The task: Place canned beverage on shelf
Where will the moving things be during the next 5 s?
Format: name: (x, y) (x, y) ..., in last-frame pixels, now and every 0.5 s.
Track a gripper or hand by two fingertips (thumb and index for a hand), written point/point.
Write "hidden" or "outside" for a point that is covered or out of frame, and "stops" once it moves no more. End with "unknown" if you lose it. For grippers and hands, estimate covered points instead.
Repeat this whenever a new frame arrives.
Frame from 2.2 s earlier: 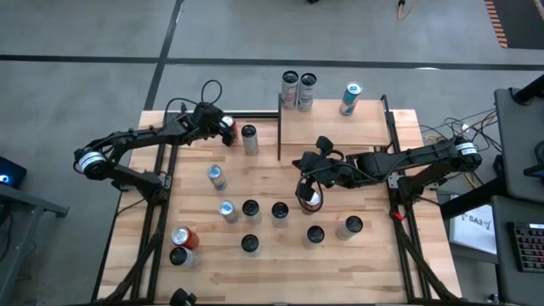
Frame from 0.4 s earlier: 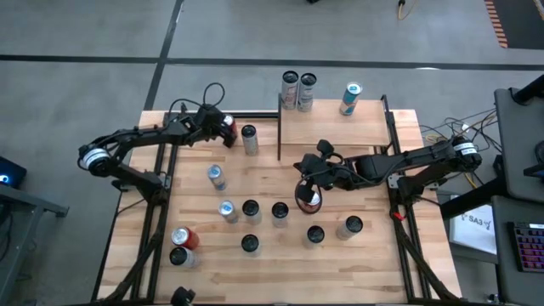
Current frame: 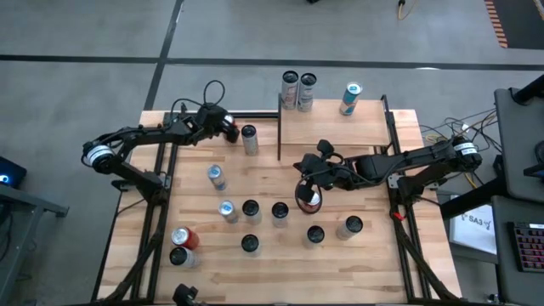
red soda can: (230, 128) (225, 125) (220, 121) (235, 142) (245, 144) (249, 144) (252, 145) (268, 147) (281, 153) (283, 163) (284, 167)
robot's left gripper: (223, 119)/(236, 127) (219, 115)/(231, 123) (215, 111)/(224, 121) (231, 129)/(237, 143) (241, 132)/(247, 146) (245, 133)/(250, 148) (243, 131)/(250, 149) (233, 129)/(238, 153) (246, 146)/(246, 172) (274, 151)/(272, 178) (290, 155)/(286, 182)
robot's right gripper: (293, 165)/(293, 165) (289, 163)/(289, 163) (280, 159)/(281, 157) (262, 167)/(270, 149) (251, 156)/(264, 135) (246, 153)/(257, 134) (247, 152)/(257, 135) (274, 146)/(284, 129) (281, 173)/(284, 153) stops

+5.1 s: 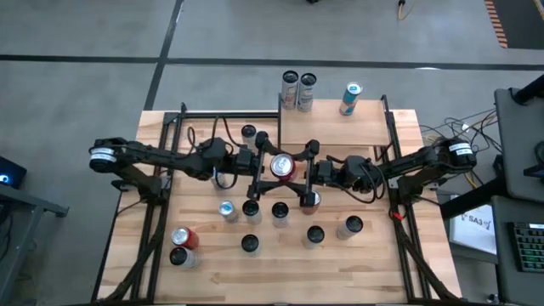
red soda can: (284, 167) (281, 162) (260, 150) (262, 152) (262, 151) (261, 149) (261, 148) (268, 143) (286, 131) (311, 123) (323, 122)
robot's left gripper: (291, 156)/(287, 182) (286, 151)/(286, 172) (263, 140)/(267, 159) (264, 142)/(270, 159) (263, 139)/(269, 157) (264, 138)/(270, 156) (264, 138)/(270, 156) (263, 136)/(271, 160) (261, 136)/(269, 159) (256, 135)/(264, 158) (244, 132)/(252, 156)
robot's right gripper: (279, 176)/(282, 156) (279, 174)/(283, 151) (289, 159)/(296, 140) (266, 158)/(275, 138) (259, 152)/(270, 133) (257, 153)/(267, 135) (256, 152)/(266, 136) (260, 150)/(270, 134) (284, 133)/(294, 117) (307, 123)/(317, 110) (326, 118)/(338, 109)

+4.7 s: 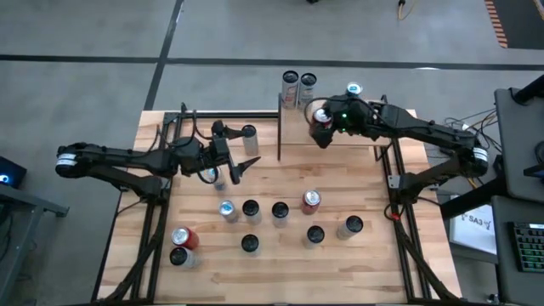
robot's left gripper: (252, 133)/(259, 156) (240, 131)/(247, 156) (230, 136)/(237, 160) stops
robot's right gripper: (315, 121)/(326, 109) (327, 119)/(339, 109) (323, 118)/(336, 109) (322, 119)/(334, 110) (322, 120)/(335, 110) (322, 120)/(335, 111) (322, 120)/(335, 110) (321, 121)/(336, 110) (320, 111)/(335, 100) (329, 113)/(336, 109) (335, 113)/(335, 112)

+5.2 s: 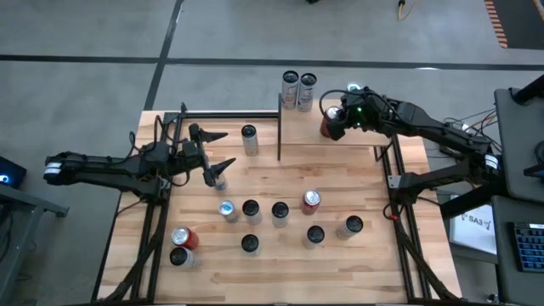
red soda can: (332, 122) (332, 122) (333, 122) (337, 122) (343, 123) (352, 122) (358, 120) (360, 119) (361, 120) (362, 119) (366, 114)
robot's right gripper: (336, 112)/(336, 111) (334, 109)/(334, 109) (336, 113)/(336, 113) (340, 113)/(340, 113) (345, 116)/(345, 116) (356, 117)/(357, 117) (362, 114)/(362, 114) (360, 108)/(360, 108) (345, 121)/(345, 121) (355, 118)/(355, 118) (360, 113)/(360, 113)

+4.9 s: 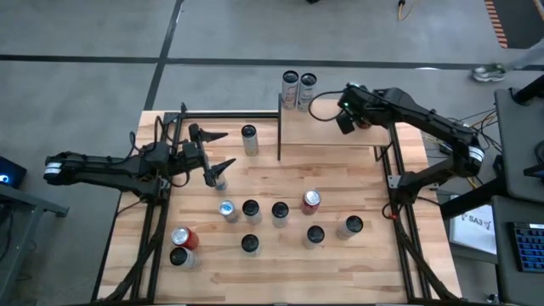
red soda can: (366, 114) (367, 114) (369, 112) (370, 111) (371, 108) (371, 106) (371, 102) stops
human hand: outside outside outside (503, 7)/(509, 13) outside (363, 3)/(367, 9) outside outside outside outside outside
robot's left gripper: (228, 135)/(236, 158) (227, 132)/(235, 157) (225, 130)/(234, 154) (226, 131)/(234, 156) (226, 131)/(234, 156) (226, 132)/(234, 156) (226, 132)/(234, 156) (226, 131)/(234, 156) (228, 135)/(235, 159) (232, 150)/(235, 172) (233, 164)/(234, 185)
robot's right gripper: (360, 112)/(361, 112) (361, 127)/(362, 127) (363, 119)/(363, 118) (365, 120)/(365, 120) (373, 109)/(373, 109) (369, 107)/(369, 107) (368, 103)/(368, 103) (367, 101)/(368, 101) (354, 108)/(354, 107) (328, 123)/(328, 122) (312, 147)/(312, 147)

